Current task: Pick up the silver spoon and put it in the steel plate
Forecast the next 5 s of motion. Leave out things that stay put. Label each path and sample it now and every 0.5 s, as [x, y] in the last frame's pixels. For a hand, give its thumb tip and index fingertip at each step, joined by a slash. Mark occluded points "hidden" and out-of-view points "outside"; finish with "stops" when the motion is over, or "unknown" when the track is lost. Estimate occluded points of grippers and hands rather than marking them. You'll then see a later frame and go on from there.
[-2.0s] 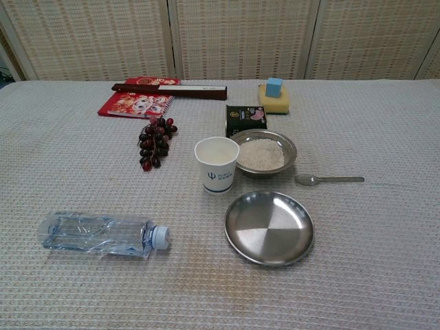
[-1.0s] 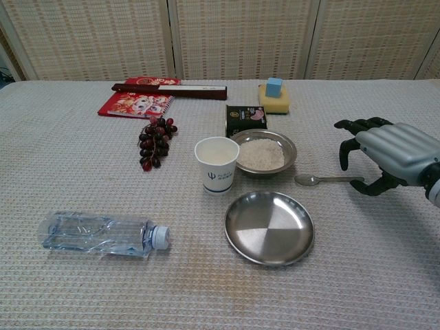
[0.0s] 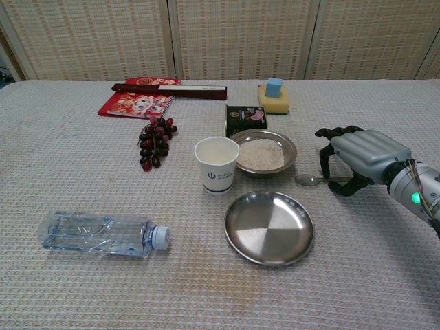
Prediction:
silver spoon: [329, 179] [330, 181] [327, 176] [328, 176] [336, 167] [342, 136] [306, 128] [289, 139] [289, 142] [293, 138] [292, 138]
five-fingered robot hand: [329, 184]/[327, 177] [328, 184]/[328, 178] [326, 181]/[326, 174] [328, 181]/[327, 174] [336, 172]/[336, 165] [342, 140]/[342, 133] [307, 131]/[305, 125] [290, 142]/[287, 136] [288, 146]/[286, 139] [290, 140]/[289, 134] [289, 140]/[289, 135]

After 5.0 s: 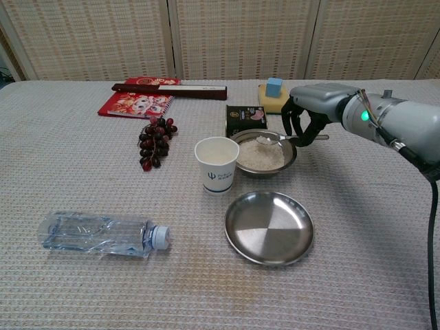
silver spoon: [292, 138] [273, 126] [250, 132] [242, 135] [236, 133] [237, 129] [253, 129] [294, 182] [273, 216] [274, 228] [275, 230]
five-fingered robot hand: [289, 140]/[289, 135] [272, 129]/[271, 122] [249, 135]/[248, 129] [244, 138]/[241, 132] [241, 136]/[236, 130] [243, 132]/[237, 125] [258, 133]/[254, 125] [295, 188]/[292, 179] [275, 221]/[271, 212] [277, 226]/[252, 203] [335, 190]/[298, 143]

